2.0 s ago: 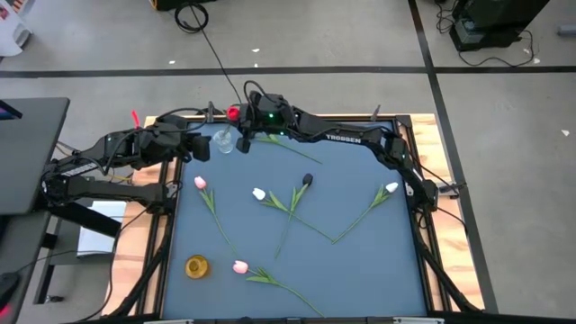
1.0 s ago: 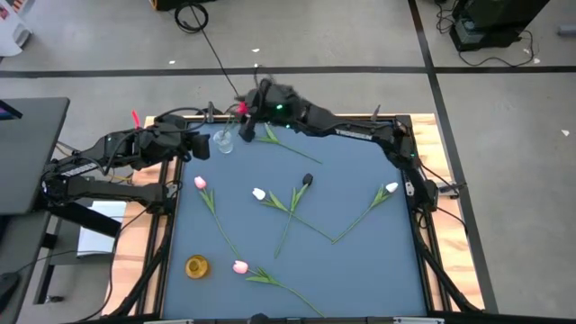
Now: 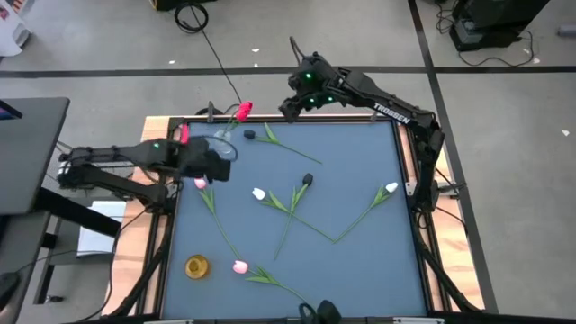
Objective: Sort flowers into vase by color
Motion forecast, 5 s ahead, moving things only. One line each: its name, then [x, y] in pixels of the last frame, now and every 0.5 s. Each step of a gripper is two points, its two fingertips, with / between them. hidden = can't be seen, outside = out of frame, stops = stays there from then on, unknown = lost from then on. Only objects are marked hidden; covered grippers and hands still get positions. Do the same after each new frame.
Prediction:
pink tulip: [214, 213] [214, 213] [214, 213] [213, 213] [224, 205] [247, 180] [269, 155] [268, 153] [265, 143] [249, 135] [231, 129]
robot's left gripper: [208, 167]/[220, 169] [225, 193]/[235, 193] [214, 213]/[224, 212] [212, 214]/[217, 213] [230, 204]/[231, 204] [261, 178]/[261, 179] [271, 170]/[271, 171] [271, 170]/[271, 171] [248, 147]/[252, 153] [220, 127]/[226, 132] [211, 132]/[217, 136]
robot's right gripper: [279, 110]/[290, 102] [287, 136]/[295, 126] [303, 154]/[312, 146] [309, 158]/[317, 152] [301, 158]/[306, 153] [283, 160]/[284, 154] [270, 162]/[271, 156] [267, 163]/[267, 162] [261, 146]/[261, 146] [245, 141]/[245, 140] [226, 134]/[226, 134]

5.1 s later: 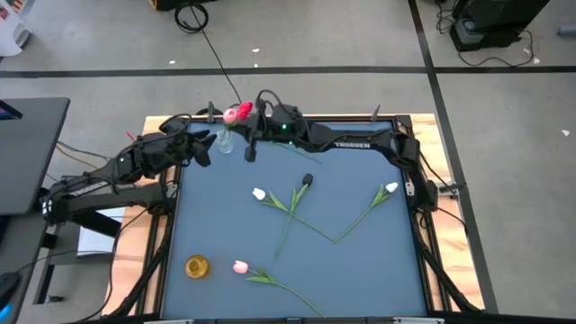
pink tulip: [229, 128] [229, 115] [226, 118] [226, 119] [227, 123] [228, 127] [219, 121] [206, 109] [192, 96] [192, 96] [201, 105]
robot's left gripper: [210, 131]/[217, 135] [210, 132]/[216, 136] [210, 132]/[216, 136] [210, 134]/[217, 138] [224, 130]/[230, 137] [229, 132]/[232, 137] [229, 132]/[229, 133] [190, 107]/[190, 107] [197, 98]/[197, 99] [201, 95]/[201, 95] [202, 99]/[205, 100]
robot's right gripper: [228, 128]/[228, 128] [225, 112]/[225, 112] [222, 115]/[222, 115] [222, 116]/[222, 115] [226, 123]/[226, 122] [226, 131]/[227, 130] [232, 129]/[232, 122] [258, 88]/[262, 81] [257, 95]/[261, 88] [259, 98]/[263, 91] [262, 103]/[267, 96]

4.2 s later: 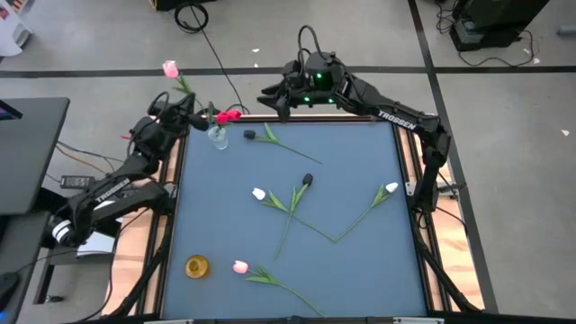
pink tulip: [186, 91] [196, 100] [205, 109] [213, 116] [218, 116] [222, 117] stops
pink tulip: [275, 283] [275, 283] [275, 283] [275, 283] [275, 283] [275, 283] [275, 283] [275, 283] [273, 273] [267, 231] [258, 182]
robot's left gripper: [195, 93]/[195, 93] [202, 95]/[202, 96] [203, 104]/[210, 107] [192, 129]/[202, 132] [198, 158]/[205, 161] [203, 170]/[208, 176] [218, 196]/[219, 204] [221, 215]/[221, 223] [222, 214]/[222, 221] [224, 209]/[225, 216] [246, 182]/[246, 191]
robot's right gripper: [258, 99]/[262, 92] [259, 97]/[264, 90] [271, 117]/[277, 110] [299, 145]/[306, 137] [309, 179]/[316, 173] [287, 223]/[291, 215] [282, 276]/[284, 264] [281, 292]/[281, 281] [285, 279]/[285, 278] [274, 238]/[274, 237] [268, 194]/[268, 194]

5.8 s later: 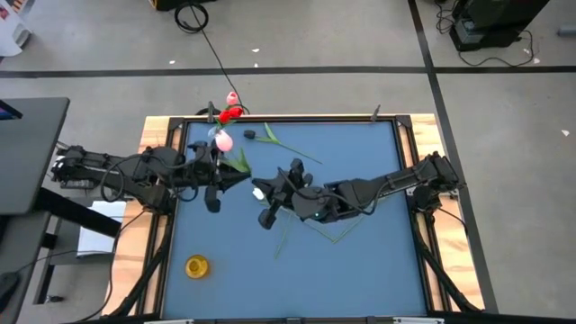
pink tulip: [247, 174] [223, 140] [193, 116] [200, 100] [204, 97] [204, 96] [206, 105] [210, 116] [214, 124] [218, 129] [220, 131]
robot's left gripper: [251, 170]/[251, 174] [227, 141]/[227, 141] [193, 111]/[194, 111] [200, 93]/[200, 93] [204, 93]/[204, 93] [203, 93]/[203, 93] [204, 95]/[205, 95] [212, 112]/[215, 114] [197, 124]/[207, 128] [190, 120]/[201, 125] [182, 120]/[193, 124]
robot's right gripper: [254, 180]/[254, 180] [279, 160]/[285, 154] [283, 136]/[288, 129] [286, 121]/[291, 115] [287, 122]/[292, 116] [287, 121]/[292, 114] [287, 121]/[292, 114] [288, 126]/[293, 119] [296, 143]/[303, 136] [307, 160]/[315, 155] [319, 180]/[329, 178]

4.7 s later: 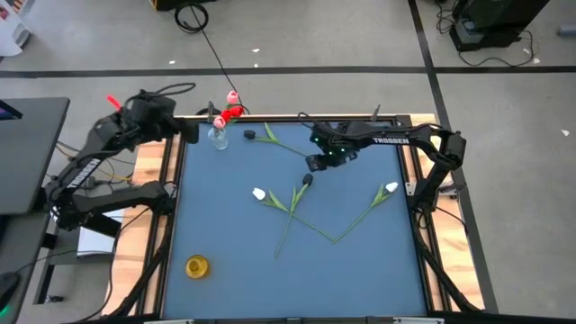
white tulip: [369, 209] [369, 209] [369, 209] [369, 209] [369, 209] [359, 211] stops
robot's left gripper: [184, 121]/[196, 124] [185, 123]/[196, 127] [187, 129]/[197, 135] [204, 144]/[213, 149] [222, 169]/[232, 174] [224, 179]/[233, 186] [225, 181]/[234, 190] [221, 180]/[230, 189] [221, 184]/[228, 194] stops
robot's right gripper: [318, 169]/[327, 166] [325, 191]/[335, 189] [346, 221]/[355, 215] [379, 215]/[376, 204] [379, 212]/[377, 204] [366, 214]/[363, 206] [364, 213]/[364, 213] [359, 221]/[359, 221] [337, 223]/[337, 222] [320, 221]/[320, 220] [326, 218]/[327, 216]

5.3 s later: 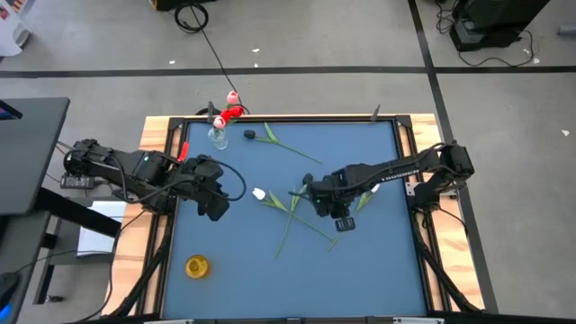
white tulip: [356, 212] [356, 212] [356, 212] [356, 212] [356, 212] [356, 212] [343, 218] [329, 223] [316, 228] [305, 223] [303, 225]
white tulip: [289, 212] [289, 212] [289, 212] [289, 212] [289, 212] [288, 212] [278, 204] [268, 196] [257, 189] stops
black tulip: [293, 210] [293, 210] [293, 210] [293, 210] [293, 210] [293, 210] [290, 207] [286, 204] [282, 202] stops
robot's left gripper: [221, 186]/[228, 195] [222, 185]/[228, 194] [223, 185]/[230, 194] [224, 182]/[230, 190] [224, 181]/[231, 190] [224, 179]/[231, 187] [225, 178]/[232, 186] [240, 192]/[245, 199] [242, 196]/[245, 205] [261, 194]/[261, 206] [288, 200]/[286, 214]
robot's right gripper: [334, 215]/[332, 208] [357, 215]/[354, 207] [361, 220]/[358, 212] [362, 227]/[358, 219] [359, 217]/[355, 210] [358, 215]/[356, 212] [346, 226]/[346, 226] [320, 232]/[320, 232] [311, 226]/[311, 226] [299, 219]/[299, 219] [293, 219]/[293, 219]

